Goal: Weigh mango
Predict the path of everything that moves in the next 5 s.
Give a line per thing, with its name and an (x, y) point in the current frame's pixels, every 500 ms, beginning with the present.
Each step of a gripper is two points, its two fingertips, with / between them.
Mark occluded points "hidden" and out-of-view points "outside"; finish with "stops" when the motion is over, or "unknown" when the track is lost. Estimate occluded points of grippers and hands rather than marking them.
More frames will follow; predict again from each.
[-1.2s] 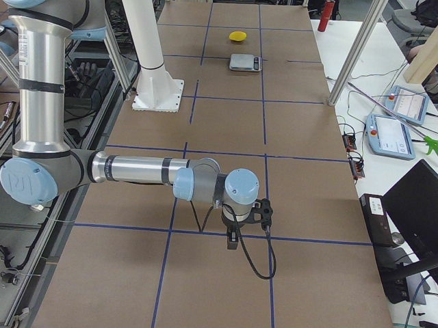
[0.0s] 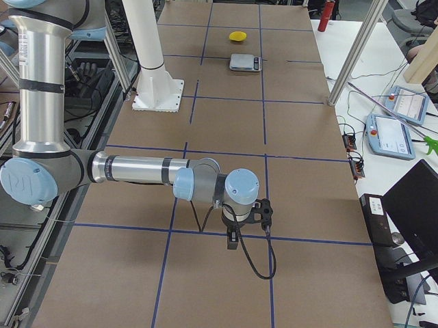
yellow mango: (237, 36) (237, 36) (237, 36) (238, 37) (241, 40) (243, 43) (245, 46) (244, 51) (242, 55) stops
right gripper: outside outside outside (240, 38)/(240, 34) (242, 42)/(243, 38) (244, 46)/(245, 42) (246, 50)/(247, 45) (247, 51)/(247, 46) (248, 52)/(248, 47) outside outside

